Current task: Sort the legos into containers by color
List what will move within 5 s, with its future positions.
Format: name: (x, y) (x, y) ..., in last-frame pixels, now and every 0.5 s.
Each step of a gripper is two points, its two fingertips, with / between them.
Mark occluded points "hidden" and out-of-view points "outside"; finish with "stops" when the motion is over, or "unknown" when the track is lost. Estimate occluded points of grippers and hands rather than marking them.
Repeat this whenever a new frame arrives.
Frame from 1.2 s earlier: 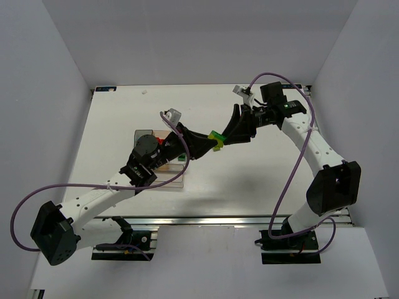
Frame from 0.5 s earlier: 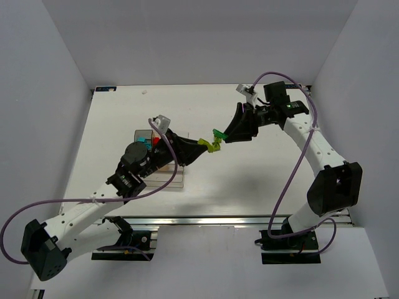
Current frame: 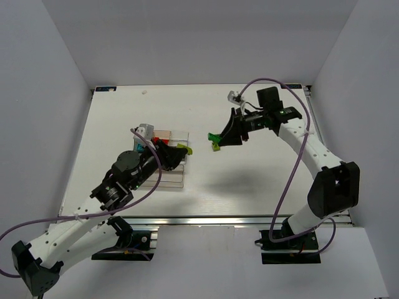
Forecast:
dark green lego brick: (214, 137) (189, 139) (178, 140) (183, 147) (183, 147) (183, 147) (183, 147) (183, 147) (183, 147) hidden hidden
curved lime lego piece: (185, 149) (163, 159) hidden hidden hidden hidden hidden hidden hidden hidden hidden
robot's left gripper: (180, 148)/(186, 148) (147, 168)/(153, 165) (140, 180)/(147, 175) (143, 179)/(150, 175) (146, 175)/(153, 171) (144, 176)/(156, 167) (146, 167)/(156, 159) (149, 171)/(161, 162) (151, 170)/(163, 162) (150, 167)/(162, 160) (145, 168)/(156, 161)
robot's right gripper: (217, 143)/(217, 139) (188, 146)/(191, 142) (177, 144)/(180, 138) (180, 143)/(185, 136) (206, 146)/(214, 134) (214, 149)/(225, 138) (214, 141)/(222, 137) (213, 150)/(225, 146) (212, 148)/(216, 146) (199, 159)/(201, 153) (174, 173)/(175, 167)

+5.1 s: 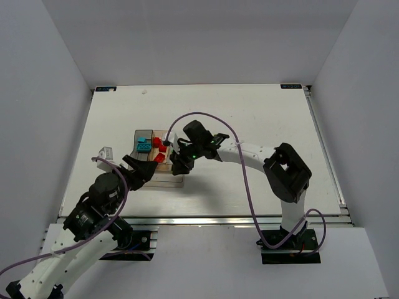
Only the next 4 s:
square lime lego brick: hidden hidden (218, 139) (218, 139) (218, 139) hidden (164, 179) hidden hidden
robot's left gripper: (145, 169)/(156, 161) (146, 170)/(157, 163) (149, 171)/(160, 164) (150, 172)/(162, 165) (151, 169)/(162, 162) (148, 168)/(160, 162) (147, 168)/(158, 162) (151, 166)/(162, 161) (165, 164)/(180, 162)
robot's right gripper: (173, 173)/(175, 167) (178, 162)/(181, 157) (210, 142)/(225, 137) (213, 137)/(220, 135) (202, 137)/(206, 133) (169, 165)/(170, 160) (167, 174)/(172, 161) (201, 138)/(213, 125) (225, 136)/(241, 126)

